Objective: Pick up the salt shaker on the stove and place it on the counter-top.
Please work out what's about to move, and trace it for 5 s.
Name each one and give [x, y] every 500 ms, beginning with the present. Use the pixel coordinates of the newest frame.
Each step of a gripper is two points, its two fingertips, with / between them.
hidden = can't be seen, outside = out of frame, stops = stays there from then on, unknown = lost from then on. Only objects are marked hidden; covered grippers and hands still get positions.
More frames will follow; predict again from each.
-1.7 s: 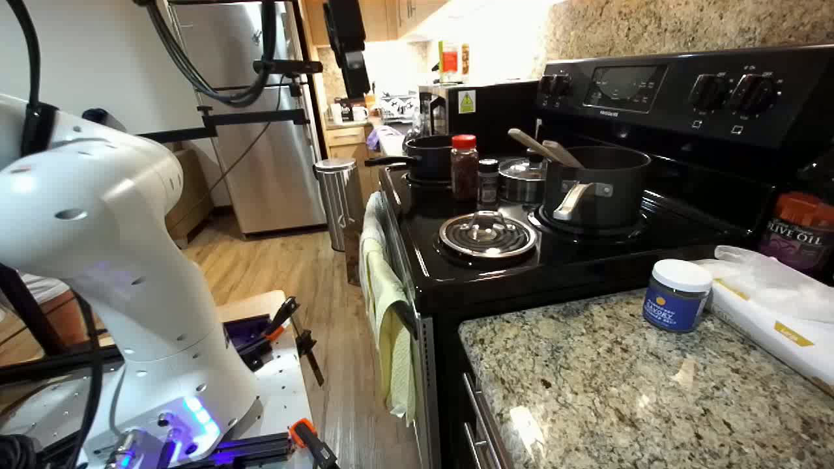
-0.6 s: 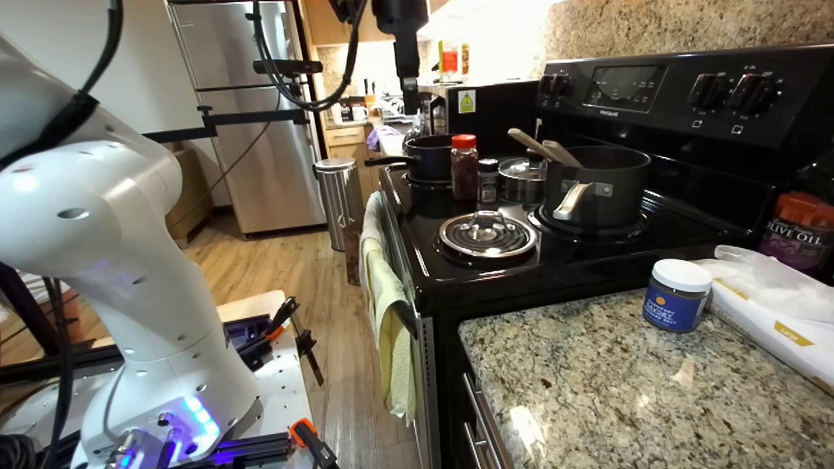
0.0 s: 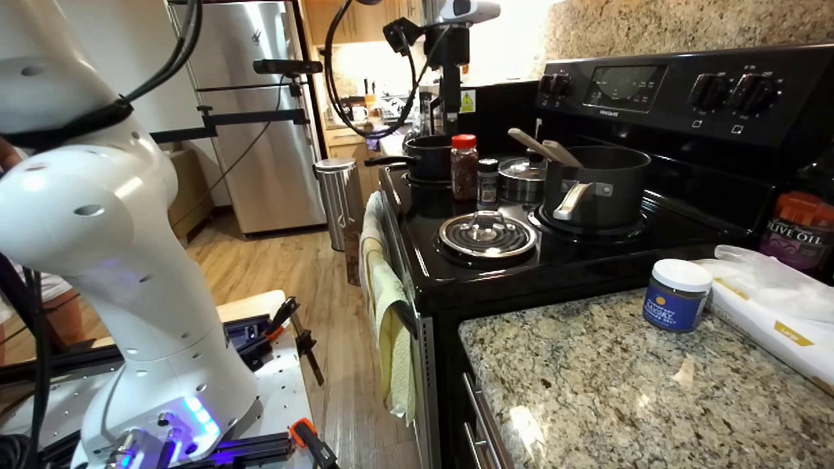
gripper: [452, 136]/[450, 133] [470, 147]/[464, 140] [489, 156]/[482, 148] [499, 159]/[489, 152] [496, 159]/[485, 152] [497, 158]/[485, 152] [495, 162]/[484, 152] [482, 168]/[473, 157] [484, 167]/[474, 156] [489, 172]/[478, 163] [487, 177]/[479, 171]

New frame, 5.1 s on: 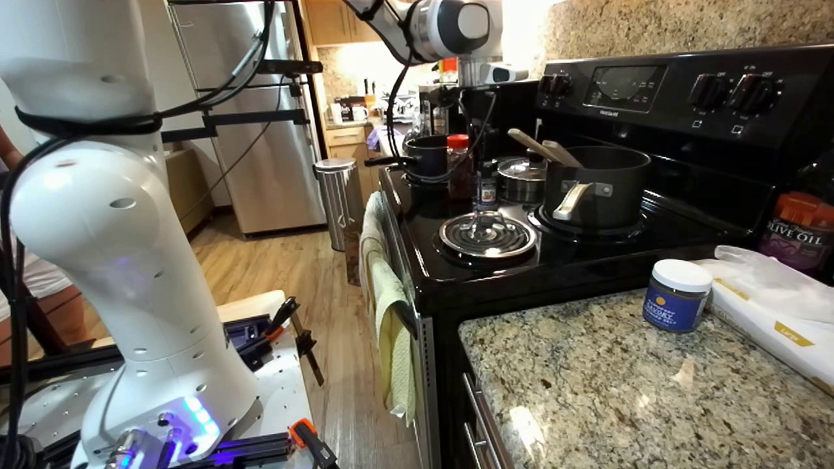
salt shaker with black cap: [486, 185] [478, 162] [470, 139] [479, 114] [495, 120] [514, 141] [536, 164] [563, 200] [564, 232] [570, 269] [582, 312]
gripper: [486, 177]/[480, 172] [484, 173]/[477, 169] [470, 129]/[462, 127] [469, 93]/[463, 92] [509, 113]/[506, 108] [519, 136]/[516, 127] [533, 149]/[530, 141] [558, 183]/[552, 171] [561, 225]/[554, 210] [563, 246]/[556, 229] [582, 304]/[574, 281]

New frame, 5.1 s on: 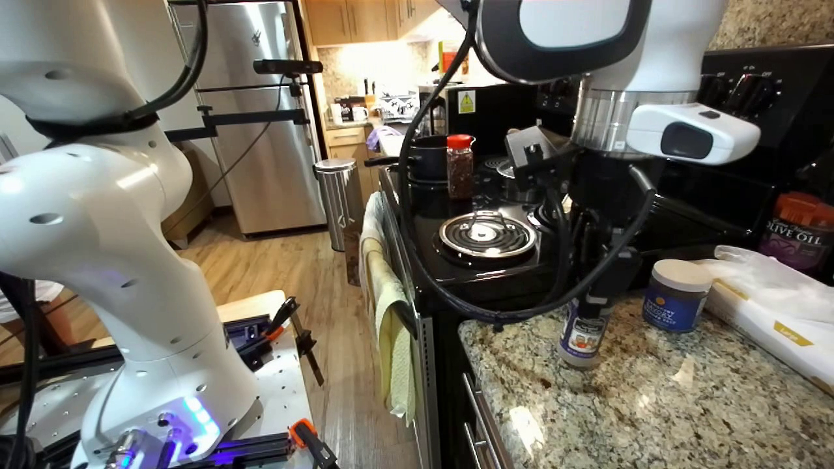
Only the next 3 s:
salt shaker with black cap: [586, 324] [614, 331] stops
gripper: [586, 315]/[577, 292] [617, 327]/[600, 303] [626, 334]/[600, 298] [644, 324]/[608, 275] [625, 222]/[595, 182] [531, 162]/[510, 137] [493, 164]/[475, 144]

